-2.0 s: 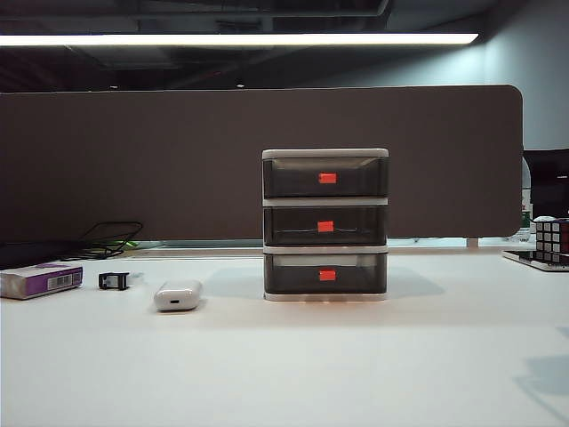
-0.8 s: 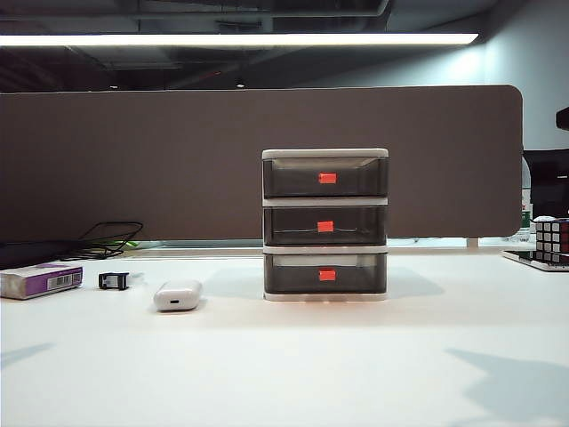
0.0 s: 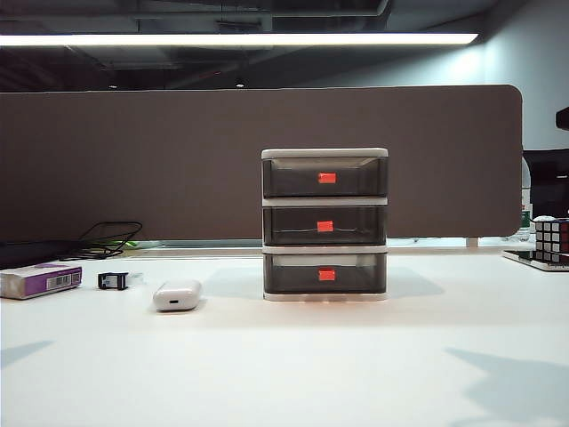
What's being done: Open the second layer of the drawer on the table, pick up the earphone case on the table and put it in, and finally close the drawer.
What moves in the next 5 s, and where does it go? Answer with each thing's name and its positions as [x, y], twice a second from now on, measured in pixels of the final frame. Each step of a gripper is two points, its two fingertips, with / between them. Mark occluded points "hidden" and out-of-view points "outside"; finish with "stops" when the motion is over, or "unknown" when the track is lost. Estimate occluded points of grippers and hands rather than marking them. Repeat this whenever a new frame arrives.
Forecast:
robot's left gripper: outside [1, 176]/[2, 174] [26, 138]/[27, 136] [114, 139]/[115, 137] [250, 179]/[258, 167] [279, 188]/[296, 175] [332, 227]/[349, 209] [335, 239]/[370, 195] [300, 242]/[332, 204] [300, 245]/[332, 207] [309, 238]/[325, 218]
robot's right gripper: [556, 128]/[556, 128] [507, 113]/[507, 113] [504, 92]/[504, 92] [453, 90]/[453, 90] [371, 85]/[371, 85] [330, 96]/[330, 96] [328, 112]/[328, 112] [325, 130]/[325, 130] [319, 142]/[319, 142] [318, 153]/[318, 153] [317, 153]/[317, 153]

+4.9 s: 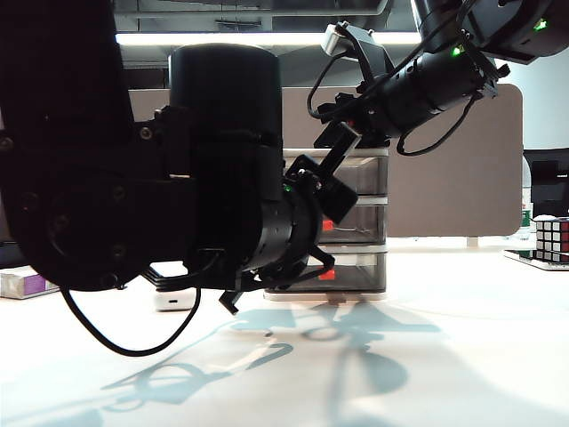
translucent second drawer with red handle: [325, 226] [325, 226] [325, 226] [328, 226] [342, 229] [356, 231] [371, 234] [378, 236] stops
robot's left gripper: [307, 239]/[327, 215] [304, 237]/[321, 217] [322, 237]/[330, 227] [325, 232]/[326, 231] [352, 234]/[353, 232] [363, 251]/[365, 249] [393, 235]/[395, 233] [408, 265]/[439, 235] [398, 312]/[477, 243] [206, 254]/[267, 186] [175, 251]/[222, 193]
robot's right gripper: [317, 153]/[317, 153] [317, 153]/[317, 153] [317, 153]/[317, 153] [317, 153]/[317, 153] [318, 155]/[318, 155] [318, 157]/[318, 157] [317, 160]/[317, 160] [317, 160]/[317, 160] [317, 161]/[317, 161] [313, 157]/[313, 157] [341, 114]/[341, 114]

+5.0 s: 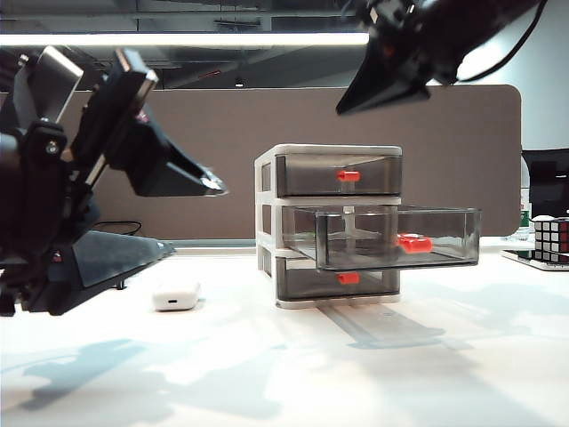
white earphone case: [178, 295] [178, 295] [178, 295] [178, 295] [178, 295] [178, 295] [178, 295] [176, 292] [137, 282] [183, 182] [247, 116]
robot's left gripper: [176, 251]/[223, 193] [138, 244]/[186, 187] [143, 274]/[199, 261] [130, 298]/[189, 298] [152, 301]/[210, 297] [157, 307]/[216, 298] [165, 309]/[224, 302] [168, 310]/[197, 310] [131, 308]/[159, 309] [173, 189]/[200, 182] [242, 132]/[272, 120]
robot's right gripper: [340, 116]/[340, 116] [372, 122]/[372, 122] [357, 149]/[357, 149] [311, 159]/[311, 159] [280, 149]/[280, 149] [280, 149]/[280, 149] [280, 145]/[280, 145] [280, 144]/[280, 144] [280, 144]/[280, 144] [280, 138]/[280, 138] [345, 102]/[345, 102]

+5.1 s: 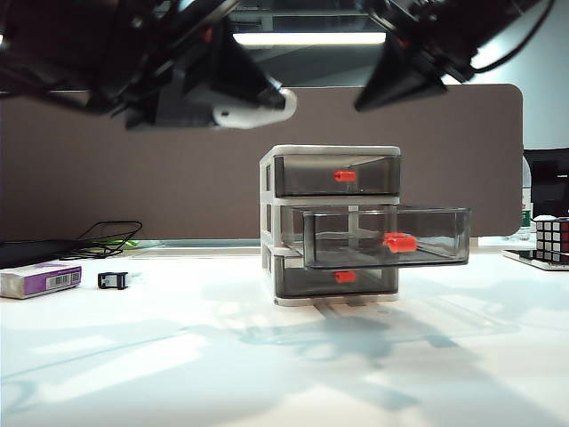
white earphone case: [255, 109] [325, 142] [337, 156] [339, 166] [331, 240] [331, 240] hidden hidden hidden [283, 228] [281, 228]
translucent second drawer with red handle: [376, 237] [376, 237] [376, 237] [376, 237] [376, 237] [376, 237] [376, 237] [373, 236] [342, 231] [313, 226] [310, 227]
white three-drawer cabinet: [330, 226] [330, 226] [330, 226] [330, 226] [330, 226] [330, 226] [330, 226] [329, 226] [320, 224] [311, 222] [309, 222]
robot's left gripper: [246, 123]/[276, 111] [315, 153]/[345, 146] [328, 168]/[359, 162] [330, 177]/[362, 171] [309, 180]/[382, 167] [296, 81]/[332, 64] [405, 167]/[406, 166] [413, 280]/[416, 280] [357, 254]/[359, 254] [307, 232]/[309, 232] [318, 241]/[319, 241]
robot's right gripper: [355, 109]/[355, 109] [360, 114]/[360, 114] [348, 117]/[348, 117] [342, 136]/[342, 136] [342, 136]/[342, 136] [342, 137]/[342, 137] [342, 137]/[342, 137] [342, 138]/[342, 138] [342, 138]/[342, 138] [342, 138]/[342, 138] [330, 145]/[330, 145]

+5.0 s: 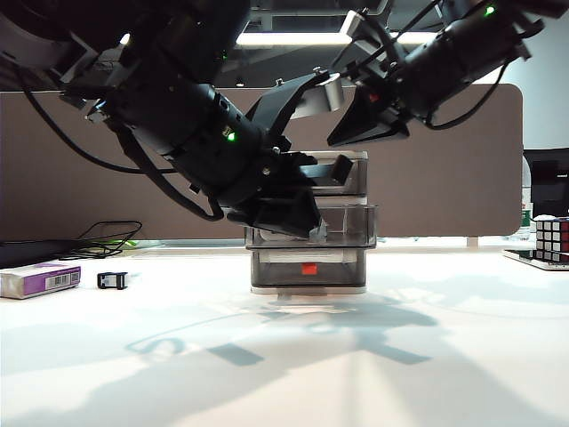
white earphone case: [281, 228] [279, 228] hidden hidden hidden [310, 222] [318, 222] [322, 222] stops
translucent second drawer with red handle: [310, 227] [308, 226] [308, 226] [308, 226] [310, 223] [324, 222] [332, 222] [339, 222] stops
white three-drawer cabinet: [309, 222] [309, 222] [309, 222] [309, 222] [314, 222] [337, 222] [337, 222] [343, 222] stops
robot's left gripper: [318, 241]/[319, 241] [301, 240]/[303, 240] [292, 251]/[294, 251] [306, 266]/[308, 266] [295, 223]/[296, 223] [283, 207]/[285, 207] [295, 222]/[297, 222] [307, 229]/[308, 230] [255, 177]/[256, 177] [158, 112]/[160, 112] [125, 117]/[127, 117]
robot's right gripper: [331, 144]/[331, 144] [322, 160]/[322, 160] [320, 160]/[320, 160] [320, 161]/[320, 161] [320, 160]/[320, 160] [318, 159]/[318, 159] [316, 161]/[316, 161] [316, 162]/[316, 162] [320, 159]/[320, 159] [358, 91]/[358, 91] [427, 99]/[427, 99]

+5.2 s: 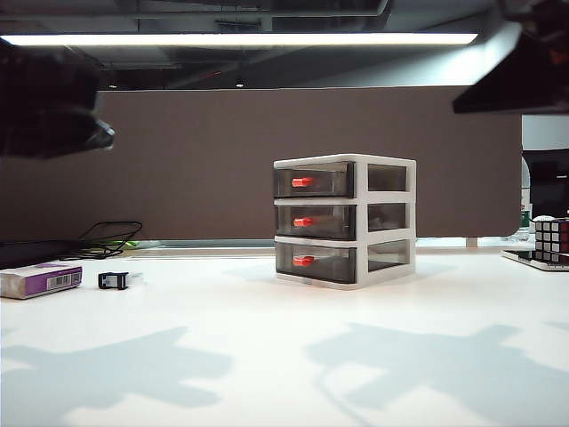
robot's left gripper: [111, 139]/[113, 139] [85, 166]/[87, 166] [73, 150]/[75, 150] [11, 119]/[13, 119] outside outside outside outside outside outside outside
robot's right gripper: [454, 112]/[454, 112] [508, 143]/[508, 143] [533, 154]/[533, 154] [543, 148]/[543, 148] outside outside outside outside outside outside outside

